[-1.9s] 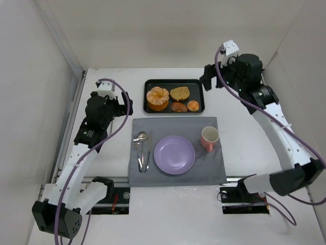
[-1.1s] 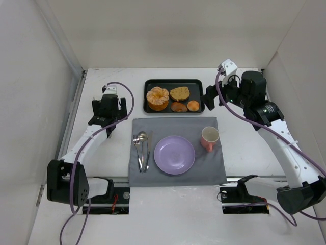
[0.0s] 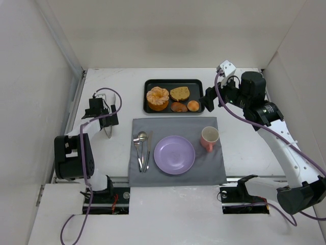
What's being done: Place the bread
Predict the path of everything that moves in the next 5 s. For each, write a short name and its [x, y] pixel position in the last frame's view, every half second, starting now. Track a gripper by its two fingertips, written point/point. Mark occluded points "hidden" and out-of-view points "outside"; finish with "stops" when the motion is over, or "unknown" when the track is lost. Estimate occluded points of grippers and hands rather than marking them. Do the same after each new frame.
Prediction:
metal tongs: [106, 115] [106, 115] [106, 115] [106, 115] [106, 115] [107, 114] [107, 112] [111, 103] [126, 88] [136, 92] [139, 98]
robot's left gripper: [97, 124]/[115, 122] [98, 125]/[115, 122] [99, 124]/[115, 122] [101, 124]/[115, 122] [102, 123]/[115, 122] [103, 122]/[113, 121] [105, 122]/[112, 121] [106, 110]/[113, 109] [119, 92]/[127, 92] [130, 99]/[136, 100] [133, 103]/[139, 104]

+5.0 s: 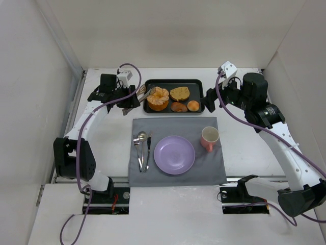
metal tongs: [139, 98] [139, 99] [140, 101] [140, 102] [140, 94] [143, 101] [140, 133] [142, 141] [144, 147] [146, 152] [147, 152]
large round orange bread: [158, 99] [158, 99] [158, 99] [158, 99] [159, 90] [168, 90] [166, 123] [169, 134] [171, 142] [172, 150] [172, 151]
robot's left gripper: [132, 103]/[139, 104] [132, 104]/[139, 105] [133, 106]/[140, 106] [137, 107]/[139, 107] [137, 99]/[140, 99] [136, 108]/[140, 110] [135, 140]/[138, 141] [137, 148]/[140, 149] [139, 154]/[142, 154] [141, 158]/[144, 159] [139, 158]/[145, 159]

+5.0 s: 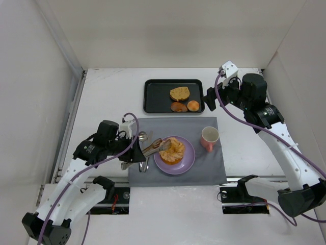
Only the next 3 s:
metal tongs: [147, 152] [143, 140] [127, 112] [112, 107] [109, 107] [111, 112] [110, 114]
robot's left gripper: [139, 158]/[145, 159] [134, 147]/[141, 148] [121, 118]/[128, 118] [103, 108]/[110, 108] [106, 116]/[114, 116] [104, 120]/[116, 120] [100, 117]/[116, 115]

